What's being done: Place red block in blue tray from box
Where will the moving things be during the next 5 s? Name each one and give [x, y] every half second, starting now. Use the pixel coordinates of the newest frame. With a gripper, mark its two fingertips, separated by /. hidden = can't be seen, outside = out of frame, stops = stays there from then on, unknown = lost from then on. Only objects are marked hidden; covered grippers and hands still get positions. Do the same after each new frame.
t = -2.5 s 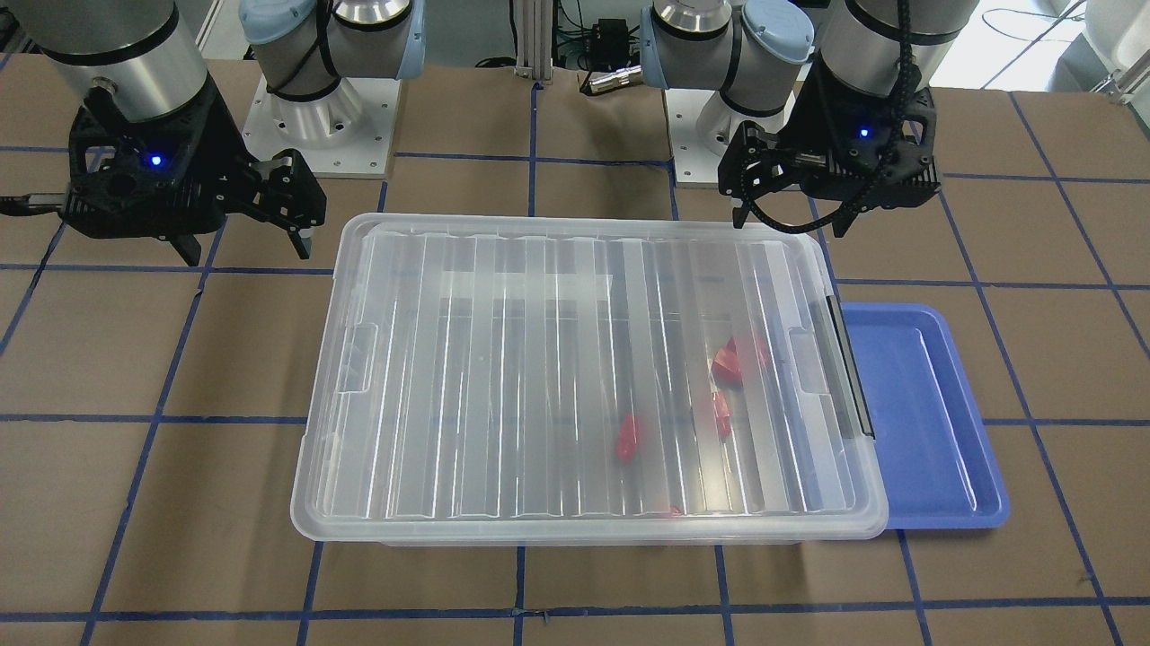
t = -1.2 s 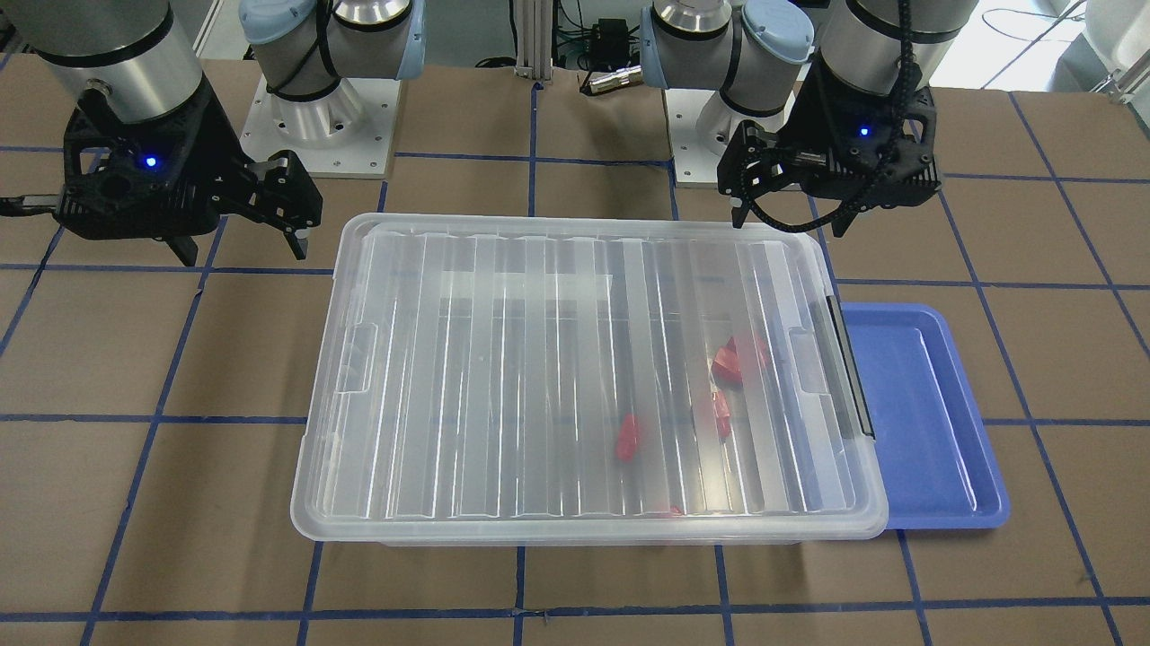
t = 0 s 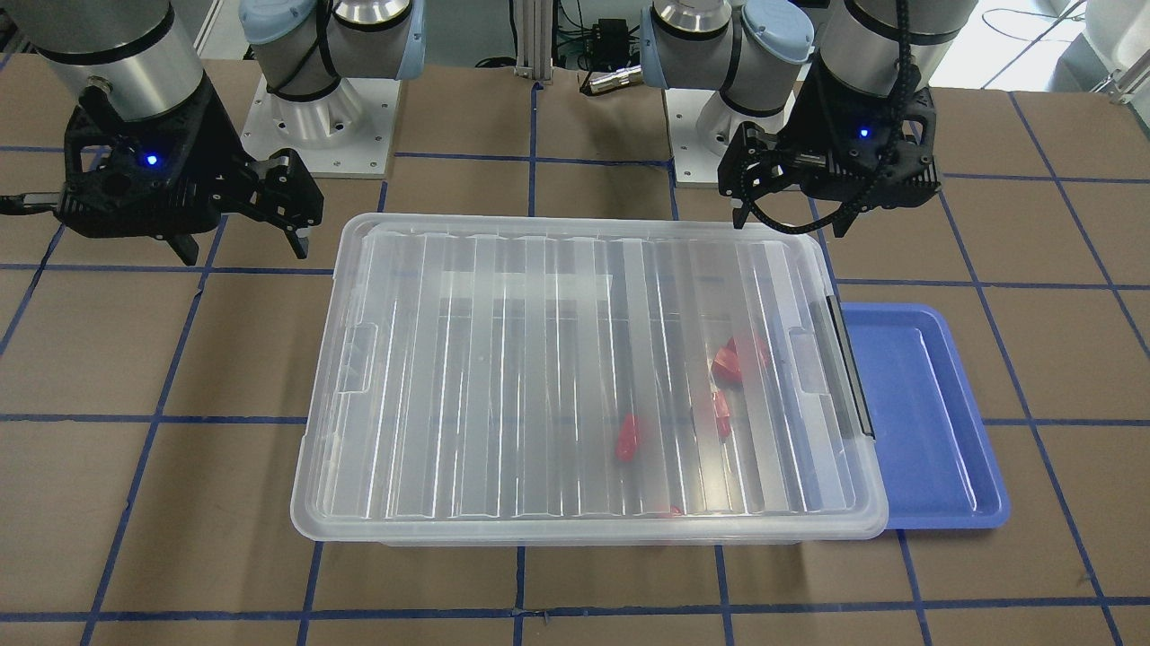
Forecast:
clear ribbed plastic lid: [586, 373] [586, 373] [586, 373] [586, 373] [586, 373] [586, 373] [586, 373] [580, 373] [525, 373] [468, 373] [419, 371]
robot's right gripper: [299, 250]/[199, 256] [300, 251]/[199, 257] [300, 250]/[199, 256] [300, 251]/[199, 257] [299, 252]/[199, 258] [309, 282]/[214, 288] [334, 345]/[249, 351] [332, 372]/[248, 378] [272, 375]/[182, 375] [215, 377]/[122, 374] [159, 374]/[63, 371]

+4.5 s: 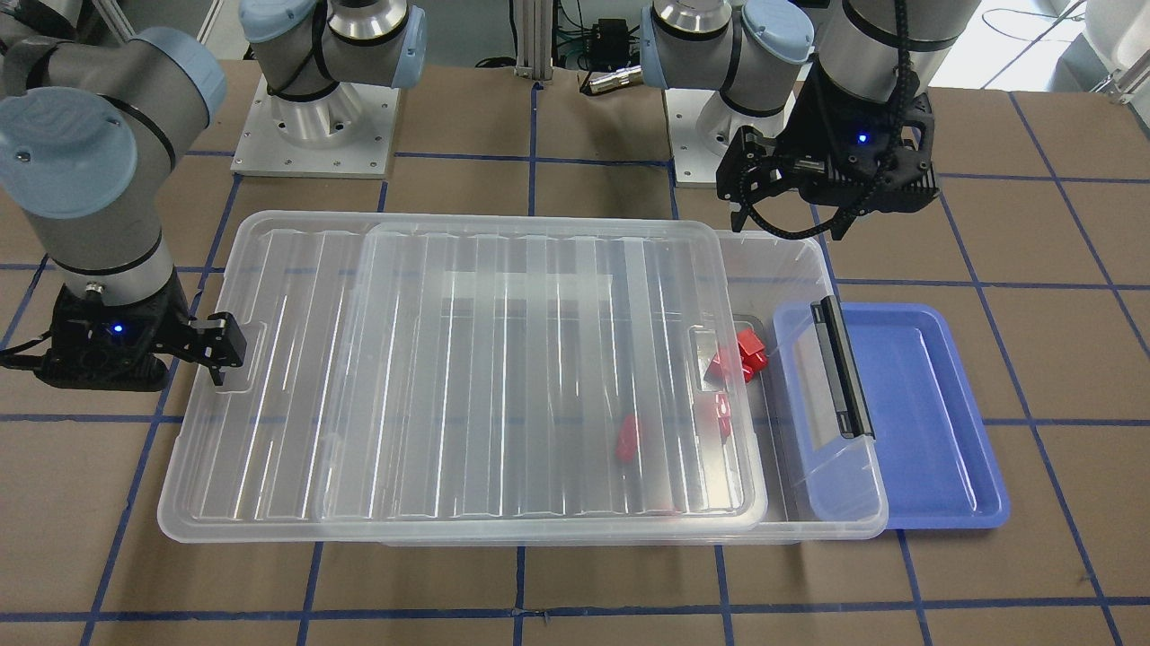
clear ribbed plastic lid: [469, 373] [419, 371] [398, 370] [385, 370] stops
robot's left gripper: [828, 235]/[738, 228] [827, 237]/[737, 230] [831, 255]/[740, 249] [810, 309]/[723, 305] [787, 351]/[711, 356] [771, 374]/[701, 383] [765, 379]/[697, 388] [763, 380]/[696, 389] [763, 381]/[696, 390] [763, 381]/[697, 391] [758, 391]/[695, 403]
robot's right gripper: [216, 377]/[124, 374] [160, 374]/[64, 371] [127, 371]/[30, 366] [135, 360]/[31, 360] [224, 296]/[121, 299] [239, 264]/[138, 265] [244, 259]/[142, 260] [246, 257]/[145, 259] [256, 248]/[156, 250] [262, 244]/[163, 246] [263, 244]/[165, 246]

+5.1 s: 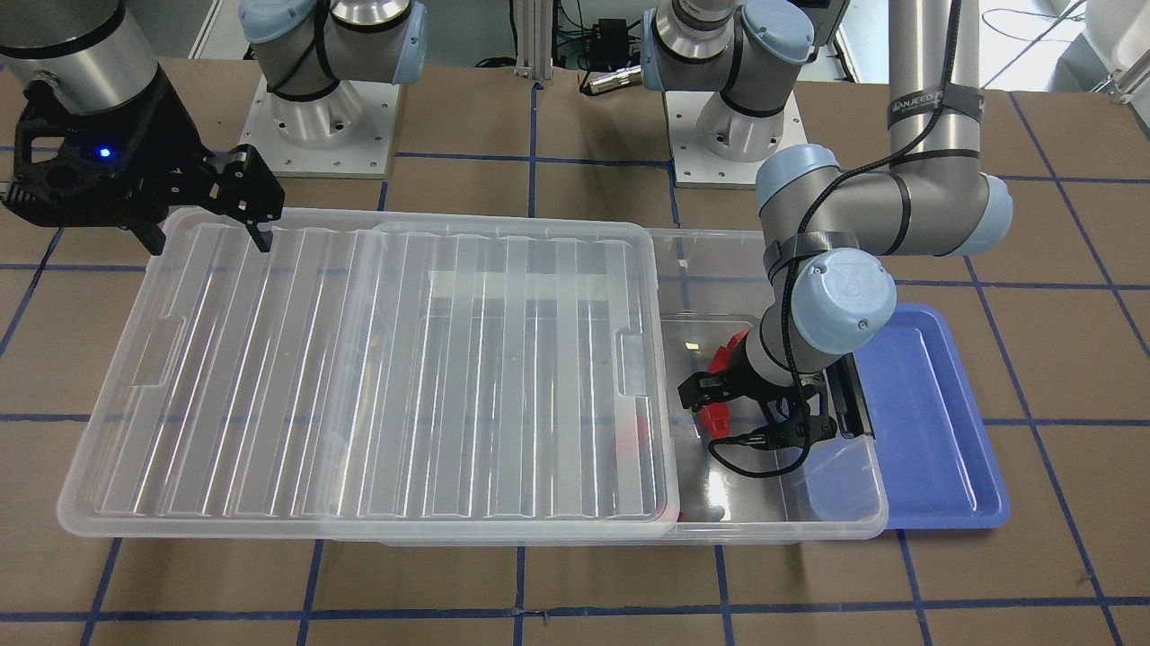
small red block: [715, 415] [717, 415] [718, 416] [767, 409] [838, 399] [908, 388] [939, 413] [930, 428] [923, 430] [917, 433] [913, 434]
robot's left gripper: [758, 392]/[696, 404] [751, 391]/[690, 403] [732, 394]/[694, 401] [730, 403]/[708, 407] [760, 403]/[735, 408] [879, 366]/[851, 367] [967, 391]/[944, 388] [927, 414]/[906, 410] [957, 412]/[899, 403] [945, 362]/[879, 354] [855, 281]/[770, 279]
robot's right gripper: [263, 244]/[165, 247] [264, 245]/[165, 248] [264, 246]/[166, 248] [265, 247]/[166, 249] [265, 248]/[167, 250] [264, 248]/[166, 250] [265, 248]/[167, 250] [266, 250]/[168, 252] [190, 259]/[90, 258] [80, 284]/outside [103, 312]/[15, 316]

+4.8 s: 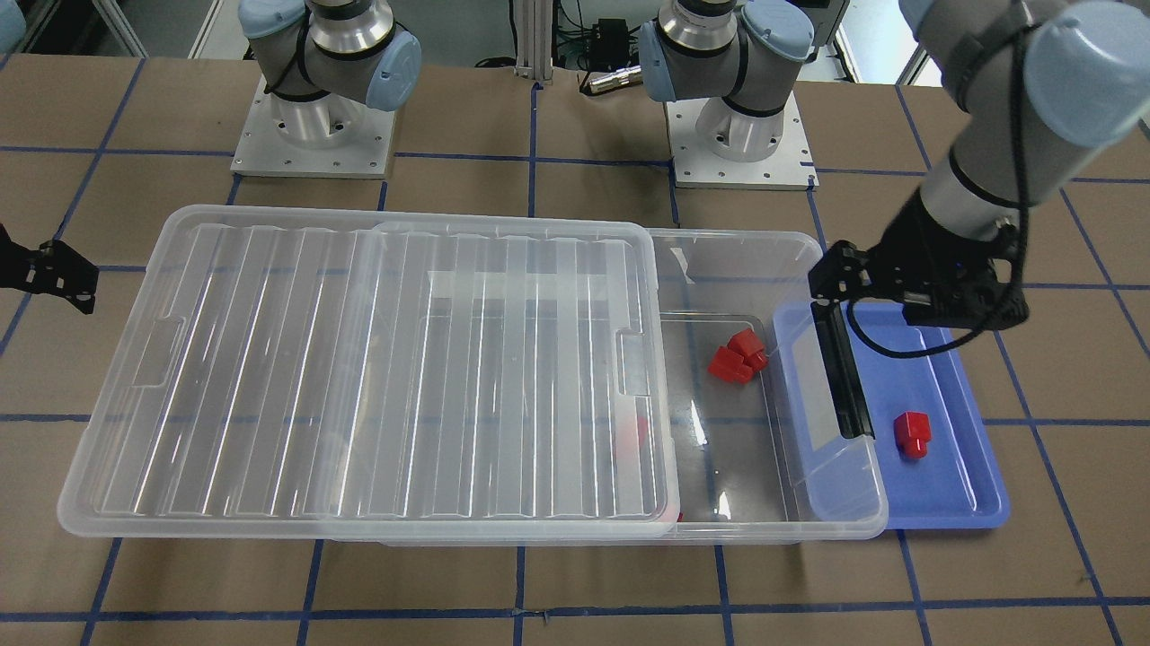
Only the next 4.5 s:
clear ribbed plastic lid: [385, 370] [392, 370] [411, 370] [466, 372] [521, 374] [555, 375] stops
robot's left gripper: [901, 321]/[823, 316] [821, 250]/[735, 250] [844, 247]/[758, 251] [848, 254]/[762, 258] [849, 253]/[763, 257] [850, 253]/[764, 257] [849, 252]/[763, 256] stops
robot's right gripper: [85, 304]/outside [117, 314]/[31, 319] [150, 322]/[66, 326] [217, 332]/[135, 332] [282, 336]/[200, 335] [284, 335]/[200, 335] [259, 302]/[165, 301] [294, 251]/[193, 252] stops

